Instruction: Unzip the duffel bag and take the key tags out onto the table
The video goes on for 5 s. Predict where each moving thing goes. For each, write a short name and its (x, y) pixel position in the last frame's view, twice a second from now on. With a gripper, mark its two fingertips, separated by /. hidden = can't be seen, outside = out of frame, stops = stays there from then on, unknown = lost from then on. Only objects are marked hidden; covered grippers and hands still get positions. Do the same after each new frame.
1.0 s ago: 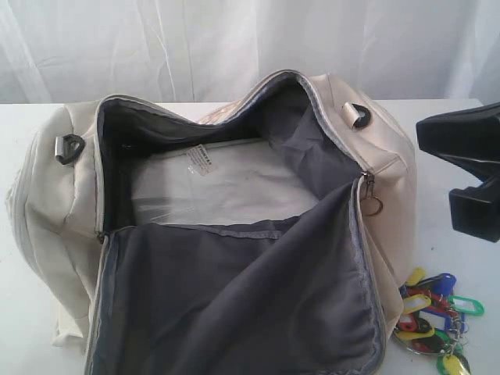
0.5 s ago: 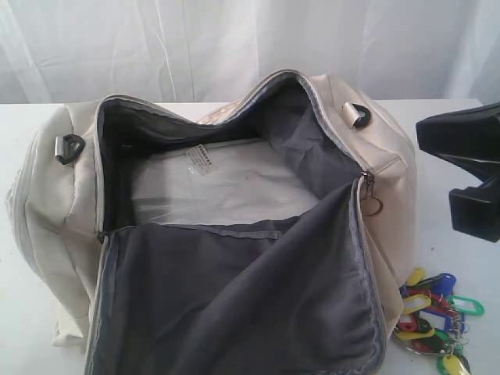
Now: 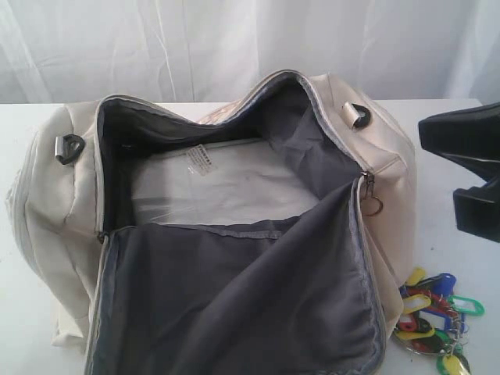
robot's right gripper: (422, 134)/(422, 134) outside outside outside (484, 309)/(484, 309) outside outside stops

